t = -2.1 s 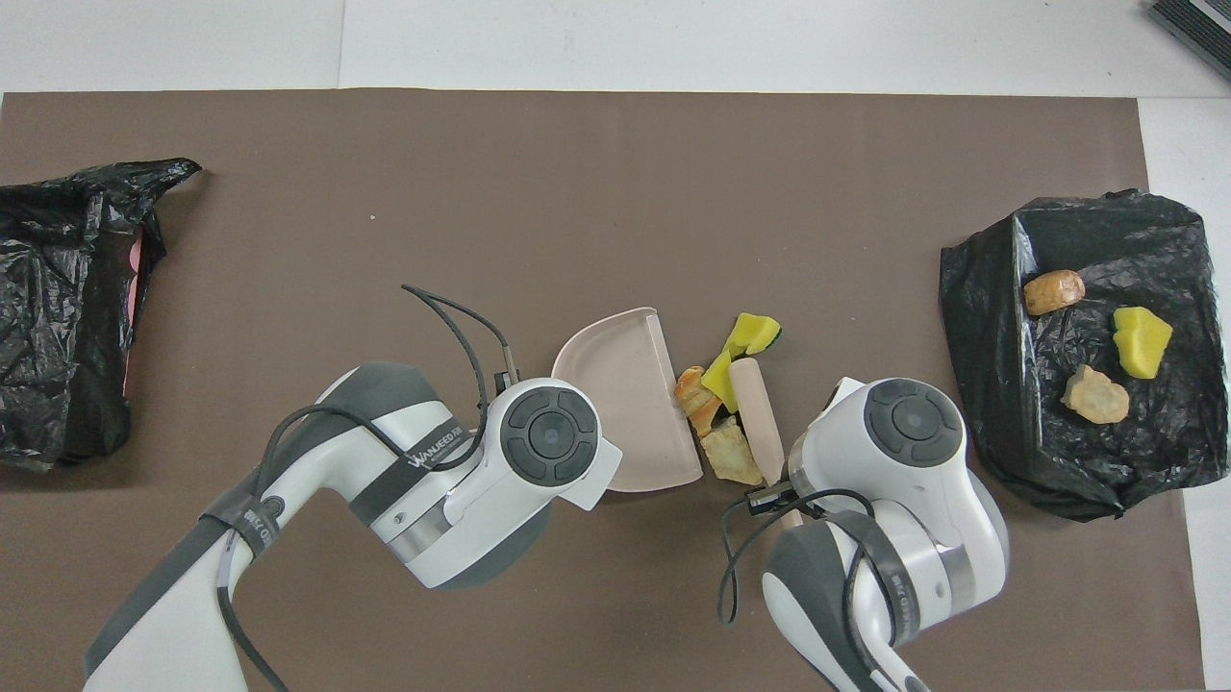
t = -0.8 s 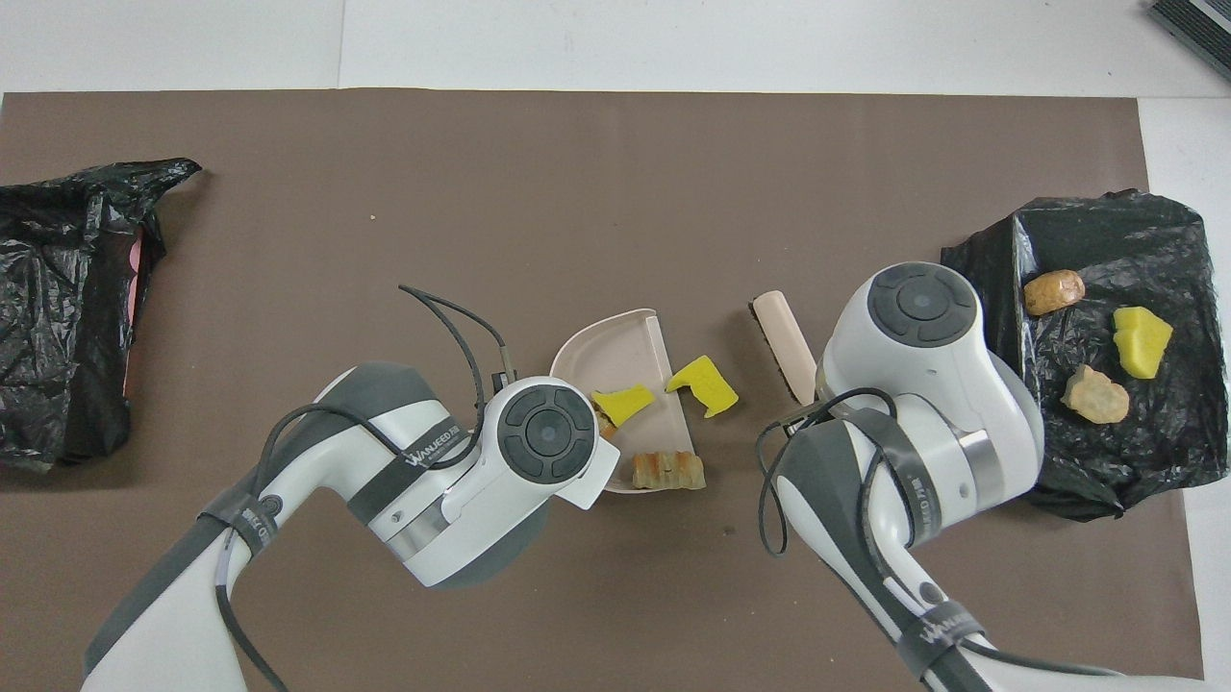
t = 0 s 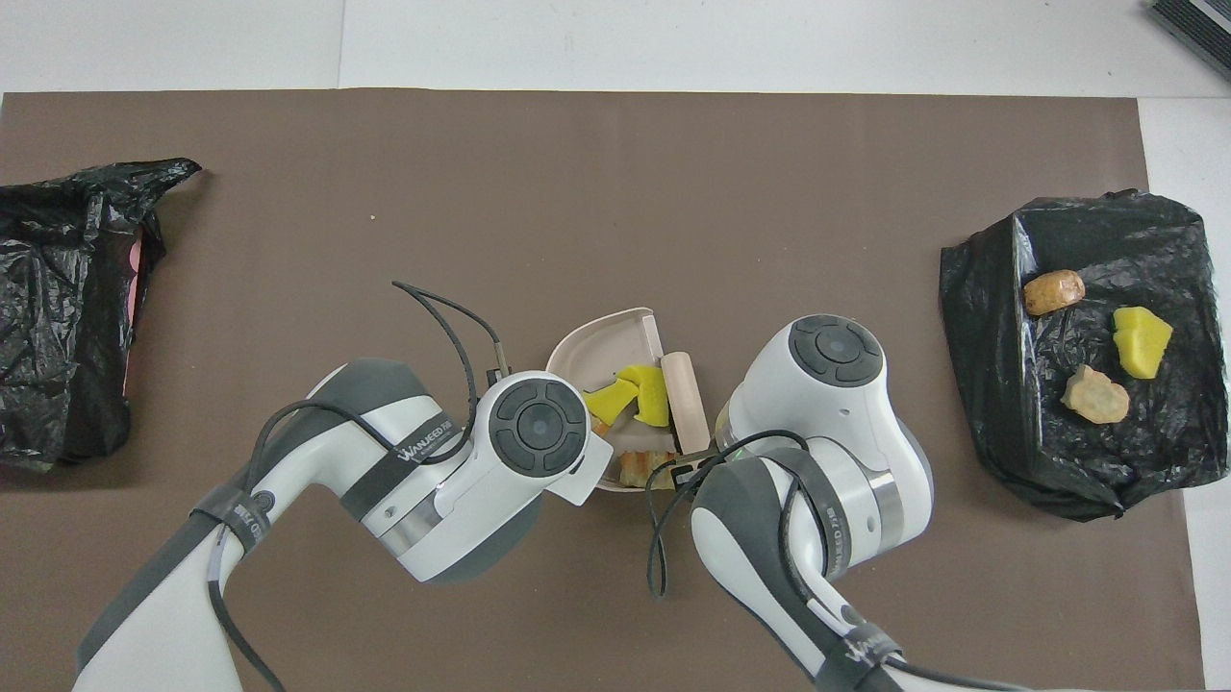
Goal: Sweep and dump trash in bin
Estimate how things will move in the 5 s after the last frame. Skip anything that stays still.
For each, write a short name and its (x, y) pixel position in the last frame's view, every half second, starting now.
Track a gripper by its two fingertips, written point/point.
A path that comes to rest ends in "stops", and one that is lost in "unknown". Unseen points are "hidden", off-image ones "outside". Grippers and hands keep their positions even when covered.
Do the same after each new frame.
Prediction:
beige dustpan: (610, 404) (601, 401) (588, 395) (531, 358) (409, 323) (249, 316) (127, 315) (42, 298) hidden hidden hidden
beige hand brush: (696, 456) (707, 444) (748, 430) (710, 496) (663, 559) (658, 569) (646, 580) stops
notched yellow sponge piece: (646, 392) (640, 388) (633, 380) (579, 343) (459, 308) (300, 298) (176, 293) (85, 273) hidden hidden (29, 267)
small yellow sponge piece: (610, 400) (599, 395) (591, 386) (537, 350) (413, 316) (256, 308) (131, 308) (37, 292) hidden hidden hidden
orange-crusted bread piece: (589, 423) (578, 418) (567, 411) (508, 385) (387, 359) (236, 354) (116, 355) (27, 342) hidden hidden (2, 392)
striped bread piece: (648, 467) (640, 467) (629, 463) (577, 429) (452, 400) (297, 393) (176, 394) (62, 377) (2, 379) hidden (33, 321)
robot's left gripper: (508, 440)/(503, 416) (497, 433)/(492, 408) (488, 425)/(485, 401) (425, 388)/(422, 363) (286, 360)/(283, 333) (122, 365)/(117, 337) (2, 377)/outside outside outside outside outside
robot's right gripper: (719, 489)/(701, 494) (736, 480)/(717, 485) (782, 467)/(762, 472) (733, 554)/(711, 556) (677, 613)/(656, 615) (672, 617)/(652, 619) (659, 626)/(640, 627) (666, 623)/(637, 624) (675, 617)/(618, 620) (702, 548)/(627, 547) (778, 422)/(700, 414)

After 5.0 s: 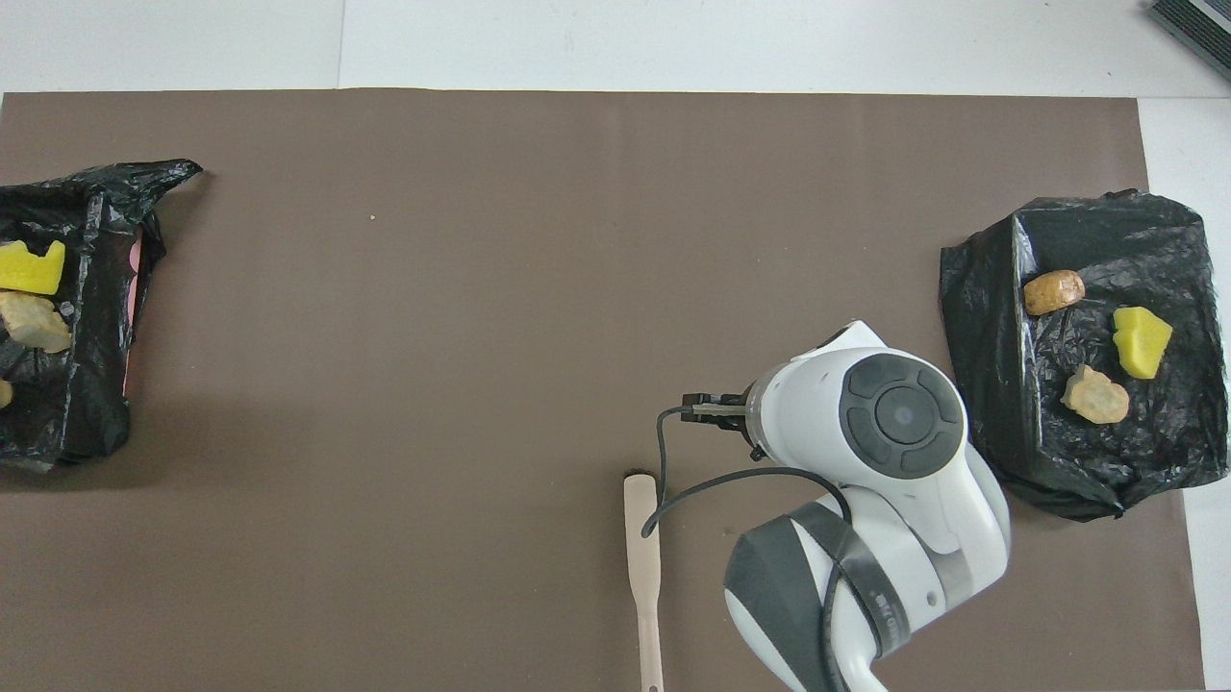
beige dustpan: hidden hidden hidden (126, 263) (301, 252) (426, 243) (520, 247) (582, 250) (611, 257) (617, 267) (623, 277)
orange-crusted bread piece: (2, 392) (25, 369) (25, 369) (25, 369) hidden hidden (25, 369) stops
robot's left gripper: outside outside outside outside (221, 337)/(202, 318) (375, 347)/(351, 334) (511, 352)/(486, 346) (575, 345)/(550, 342) (619, 340)/(594, 338) (619, 349)/(595, 346) (621, 362)/(598, 359)
robot's right gripper: (784, 416)/(705, 408) (891, 360)/(799, 358) (1010, 343)/(900, 337) (1147, 335)/(1025, 314) outside/(1116, 360) (1221, 373)/(1101, 373) (1212, 372)/(1095, 374) (1216, 383)/(1103, 380) stops

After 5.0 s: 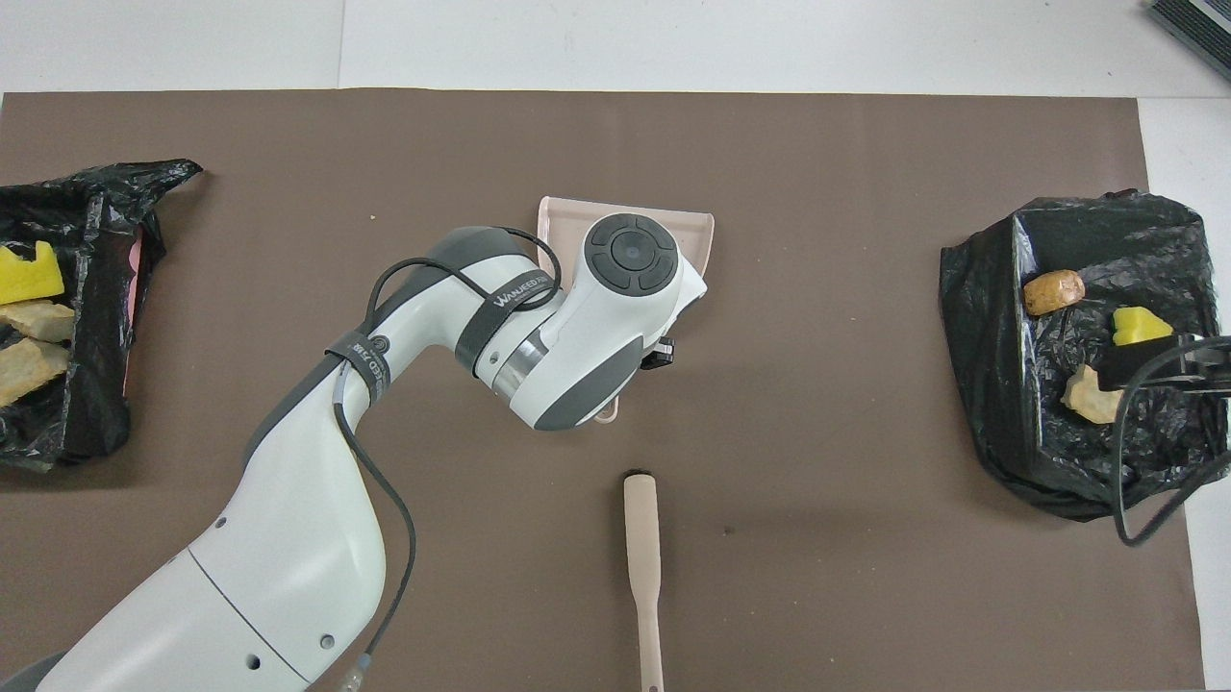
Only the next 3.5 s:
robot's left gripper: (621, 362)/(597, 359) (633, 359)/(585, 353) (566, 316)/(486, 312) (397, 290)/(307, 276) (202, 326)/(95, 310) (124, 359)/(6, 346) (106, 339)/outside (103, 339)/outside
robot's right gripper: (1221, 379)/(1109, 374) (1221, 379)/(1109, 374) (1221, 379)/(1109, 374) (1221, 376)/(1109, 371) (1223, 356)/(1111, 351) (1223, 356)/(1111, 351) outside/(1132, 342) outside/(1133, 342)

